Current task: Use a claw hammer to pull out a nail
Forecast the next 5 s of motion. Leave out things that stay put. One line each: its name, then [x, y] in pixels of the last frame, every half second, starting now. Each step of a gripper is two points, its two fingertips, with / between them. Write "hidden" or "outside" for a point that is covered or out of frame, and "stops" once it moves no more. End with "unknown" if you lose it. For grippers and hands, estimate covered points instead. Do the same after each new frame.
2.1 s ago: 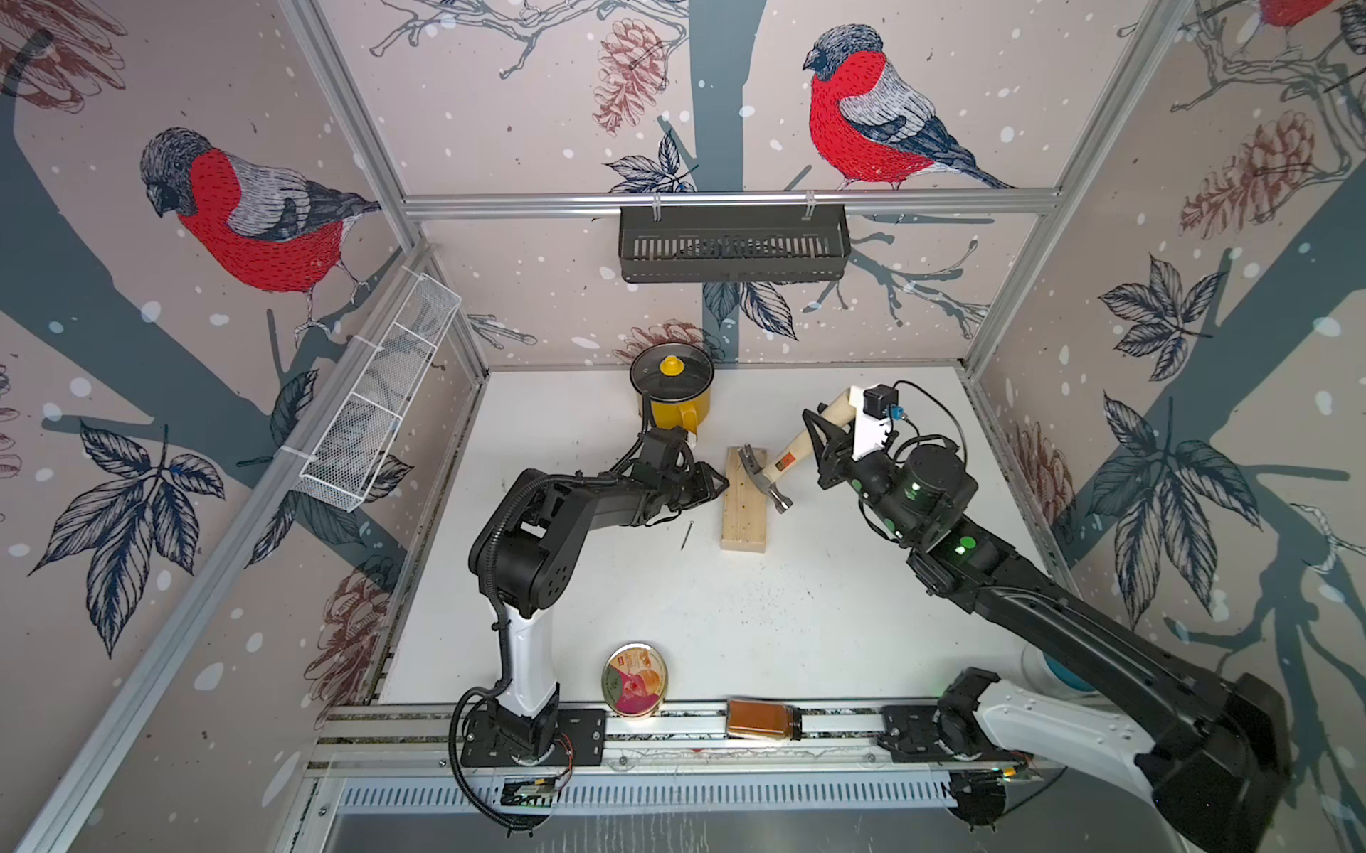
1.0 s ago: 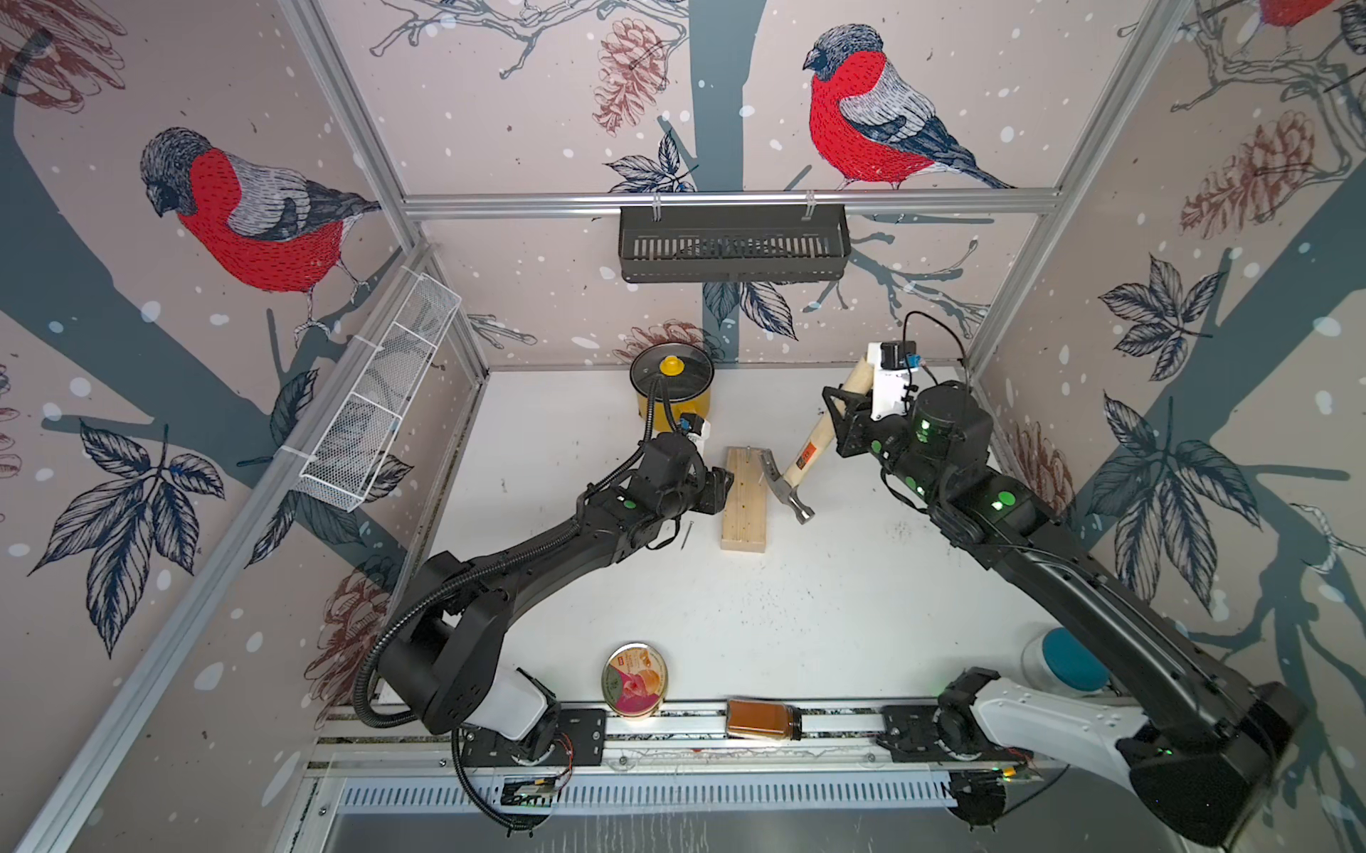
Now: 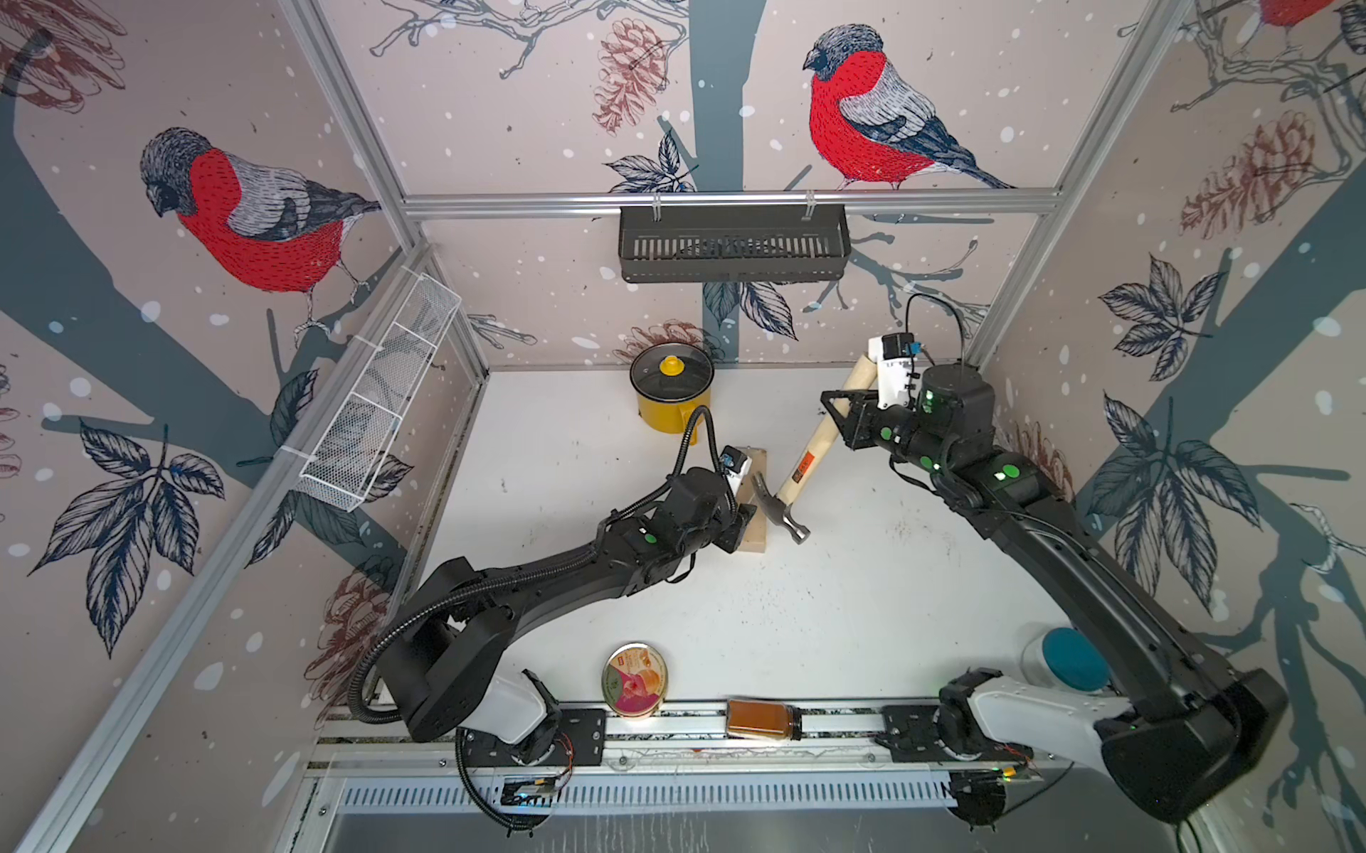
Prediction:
thin metal nail: [753, 480] [753, 483] [753, 485] [752, 487] [751, 488] [750, 488] [744, 486] [720, 492] [696, 516] [685, 529] [683, 531]
robot's left gripper: [731, 495]/[754, 508] [736, 500]/[750, 509] [736, 501]/[748, 508] [738, 502]/[748, 508] [743, 504]/[747, 507] [745, 505]/[746, 506] [738, 502]/[739, 503] [710, 492]/[712, 493] [686, 511]/[687, 511] [676, 528]/[678, 528] [675, 529]/[677, 530]

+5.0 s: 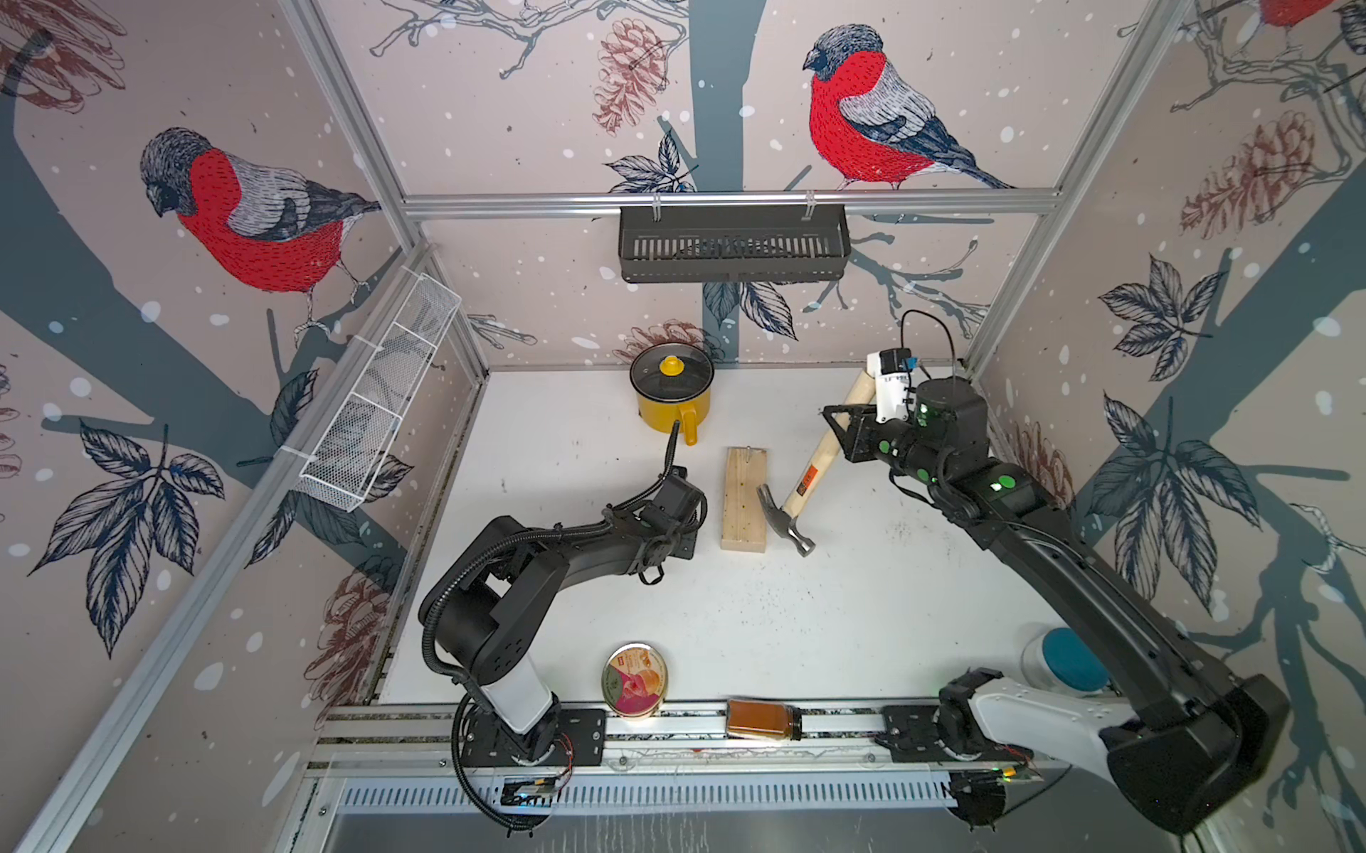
claw hammer with wooden handle: [820, 461] [820, 463] [820, 463] [820, 461] [822, 458] [809, 450] [800, 452] [798, 454] [792, 449] [782, 440] [774, 436]
robot's left gripper: [675, 529]/[677, 530] [677, 529]/[679, 529] [679, 527]/[684, 528] [680, 527]/[685, 528] [685, 510]/[693, 511] [703, 477]/[720, 480] [715, 470]/[736, 470] [719, 476]/[739, 475] [721, 487]/[740, 486] stops
robot's right gripper: [825, 411]/[836, 410] [824, 412]/[835, 412] [825, 412]/[836, 411] [825, 412]/[836, 411] [826, 409]/[837, 408] [814, 398]/[825, 397] [800, 397]/[812, 395] [789, 401]/[802, 398] [779, 403]/[792, 399] [764, 384]/[776, 380] [754, 383]/[766, 379]

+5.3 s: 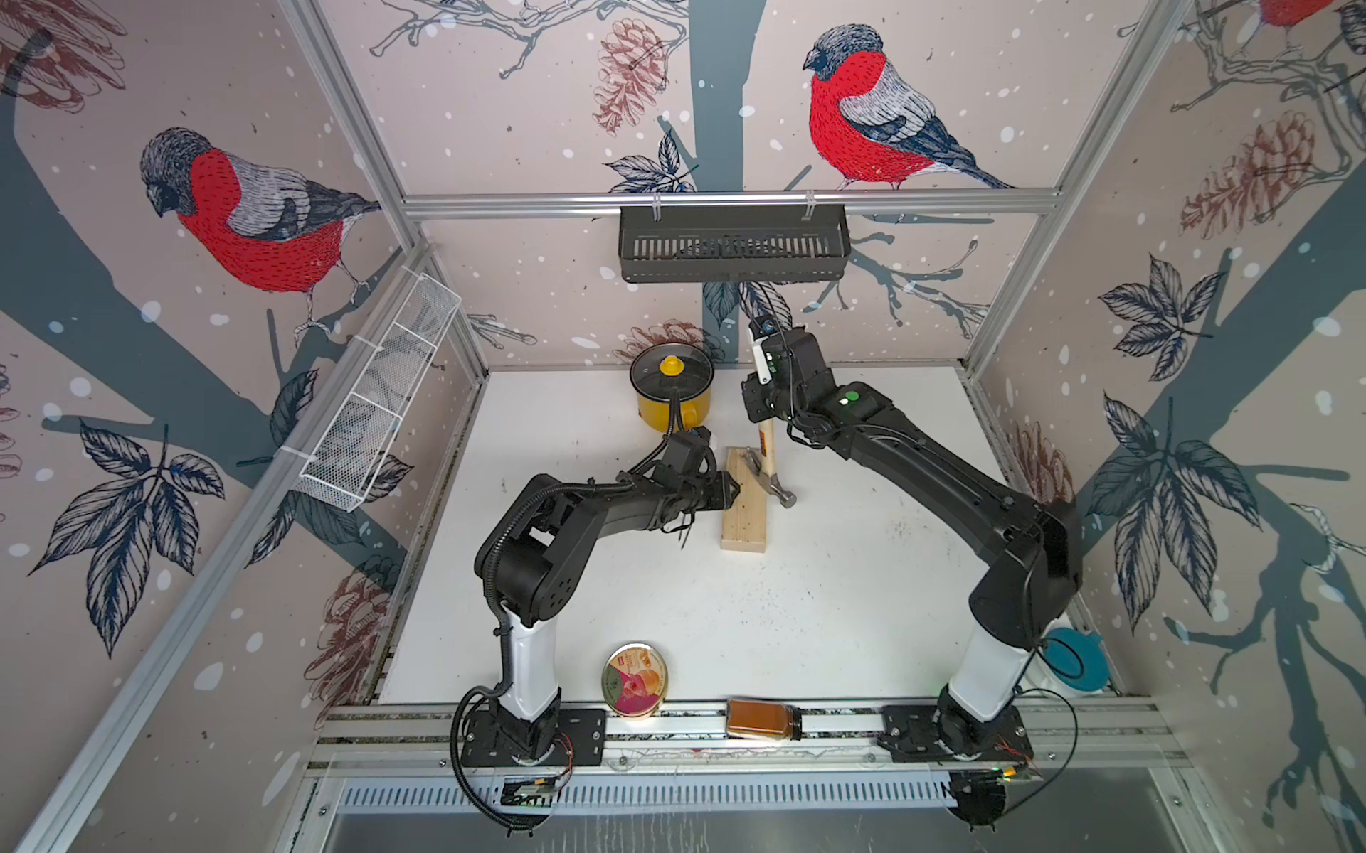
robot's right gripper: [749, 383]/[761, 379] [749, 377]/[761, 373] [748, 371]/[760, 368] [751, 371]/[763, 368] [766, 381]/[778, 379] [774, 390]/[786, 387] [777, 394]/[789, 391] [780, 399]/[793, 397] stops

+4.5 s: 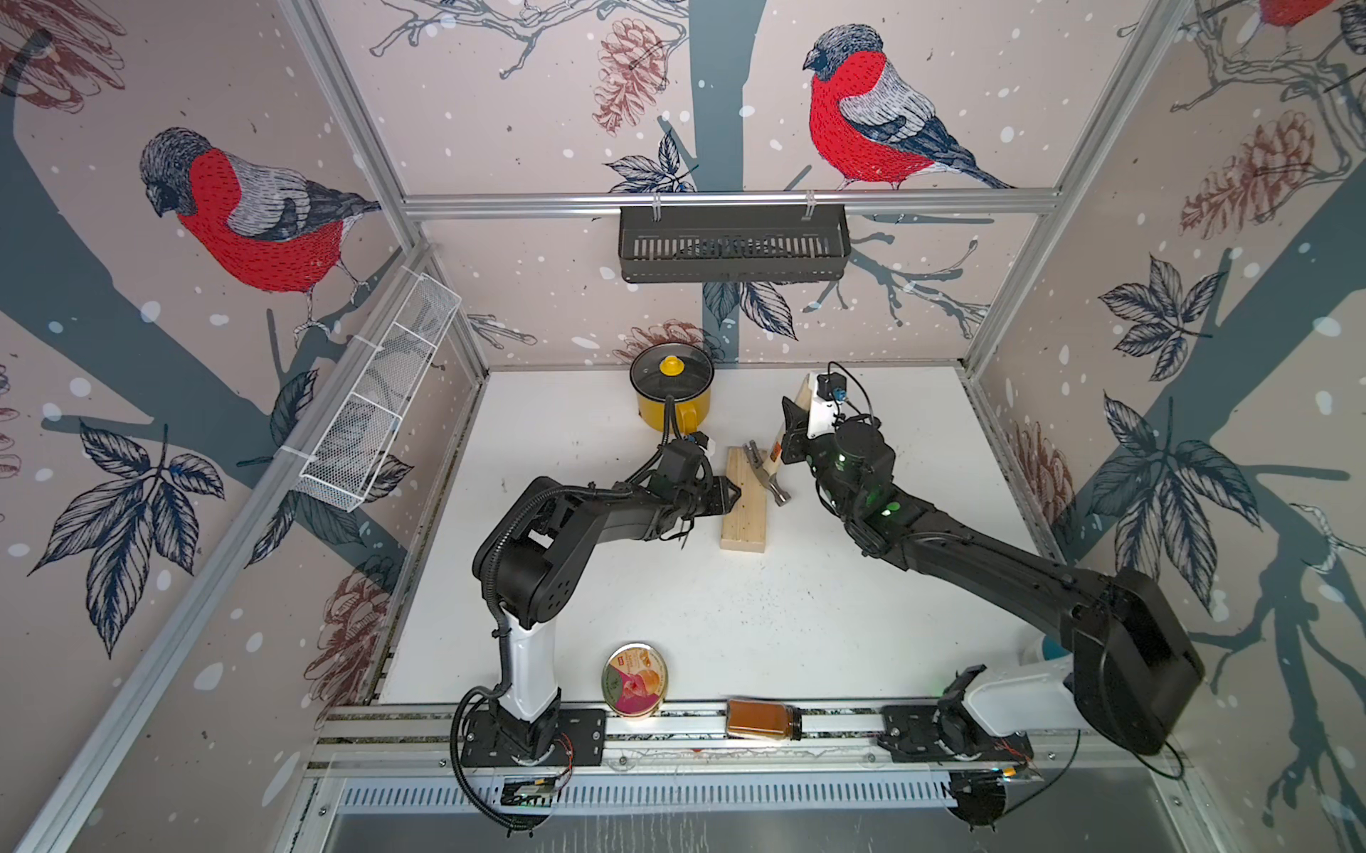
claw hammer with wooden handle: [779, 448] [781, 450] [781, 452] [781, 454] [785, 458] [789, 461] [794, 458] [802, 450] stops
thin metal nail: [747, 450] [747, 450] [747, 450] [747, 448] [750, 454] [752, 459] [754, 459] [757, 453] [762, 454] [768, 460] [756, 477]
robot's left gripper: [725, 498]/[740, 497] [726, 498]/[740, 497] [726, 498]/[741, 497] [726, 498]/[741, 497] [726, 499]/[740, 497] [726, 498]/[740, 497] [728, 500]/[742, 498] [728, 500]/[742, 499] [722, 504]/[738, 503] [702, 492]/[720, 493] [679, 487]/[702, 490]
robot's right gripper: [782, 404]/[794, 402] [782, 409]/[795, 407] [783, 413]/[795, 411] [782, 420]/[795, 418] [785, 422]/[798, 420] [792, 426]/[805, 423] [802, 423]/[815, 420] [809, 408]/[823, 406] stops

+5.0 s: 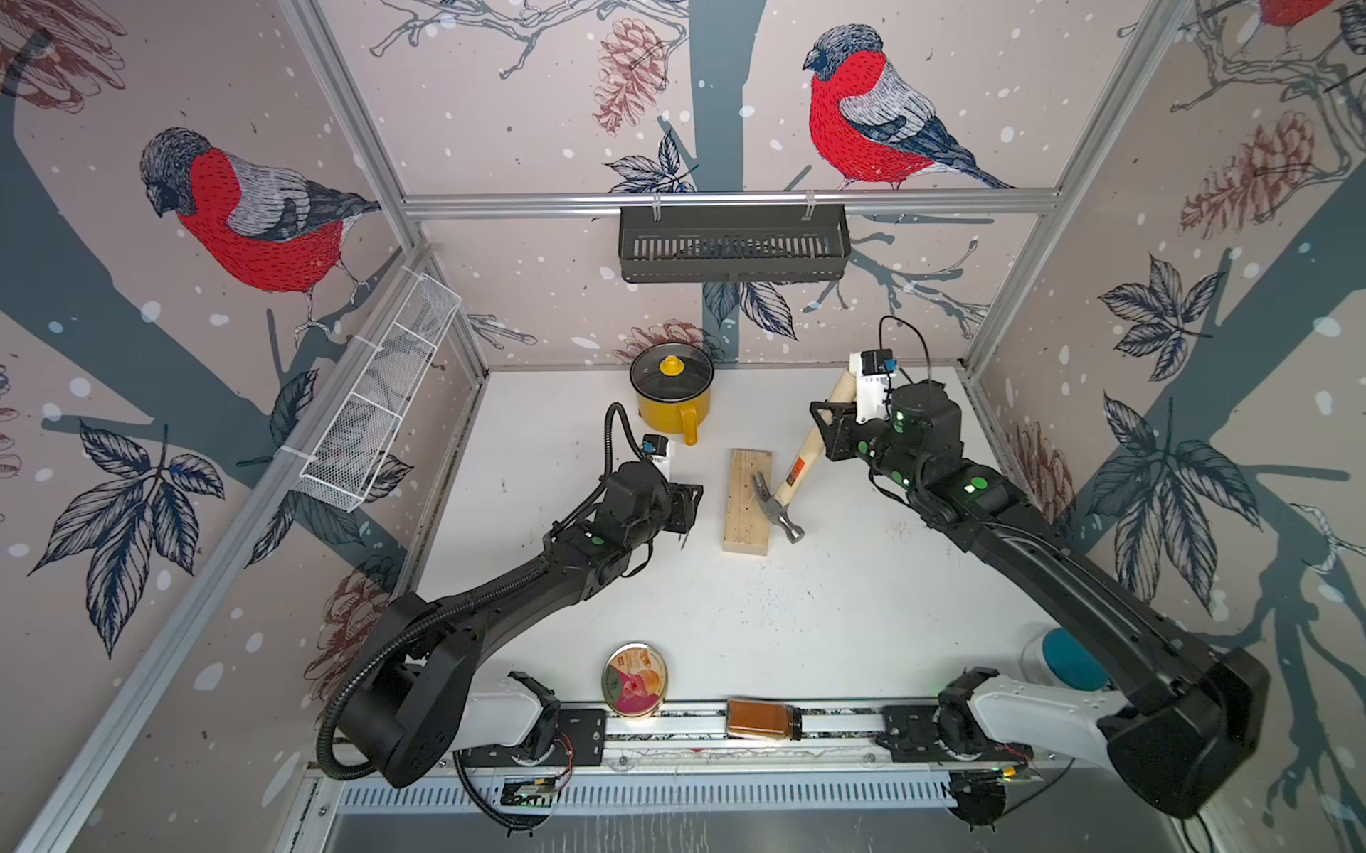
thin metal nail: [756, 478] [741, 495] [738, 497] [735, 499] [732, 501] [732, 502] [731, 504] [729, 505] [711, 512] [691, 526] [685, 535]
robot's left gripper: [679, 486]/[701, 489] [682, 494]/[704, 499] [707, 507]/[725, 516] [721, 514]/[736, 523] [720, 515]/[731, 521] [724, 518]/[730, 521] [728, 519]/[729, 520] [728, 517]/[729, 518] [706, 504]/[707, 504] [680, 515]/[681, 516] [674, 529]/[675, 529]

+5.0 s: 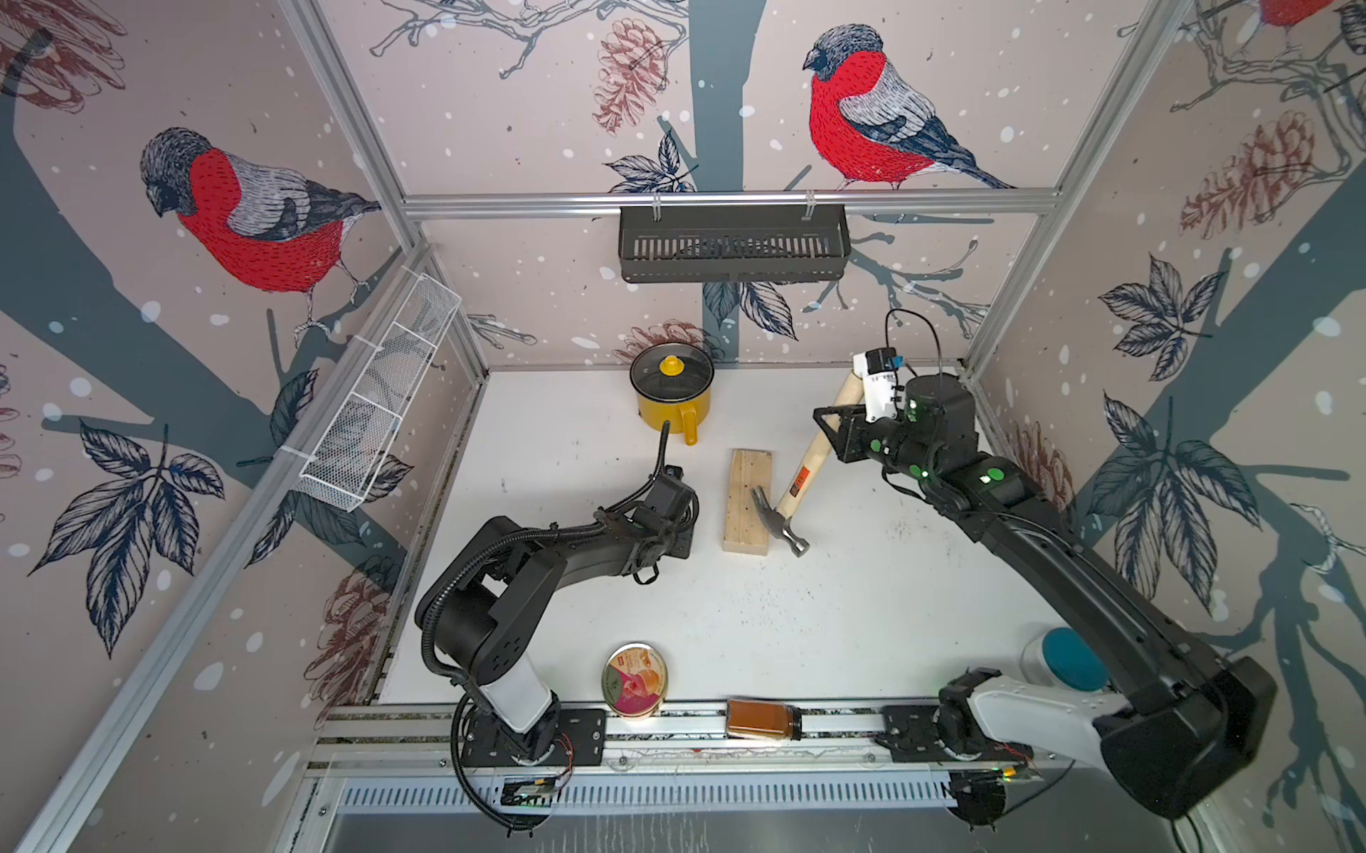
claw hammer with wooden handle: [811, 463] [811, 463] [811, 465] [812, 464] [812, 463] [797, 464] [779, 468] [767, 469] [762, 467] stops
robot's left gripper: [673, 529]/[675, 529] [676, 528]/[677, 528] [674, 527]/[677, 527] [671, 525]/[679, 527] [670, 510]/[680, 511] [676, 492]/[699, 496] [710, 491]/[735, 503] [732, 500]/[757, 516] [732, 499]/[751, 511] stops
robot's right gripper: [815, 413]/[826, 412] [815, 413]/[825, 412] [815, 416]/[825, 415] [817, 415]/[827, 414] [818, 414]/[828, 413] [808, 414]/[817, 413] [783, 417]/[792, 416] [765, 425]/[774, 424] [757, 420]/[765, 419] [751, 422]/[760, 420] [746, 422]/[754, 420]

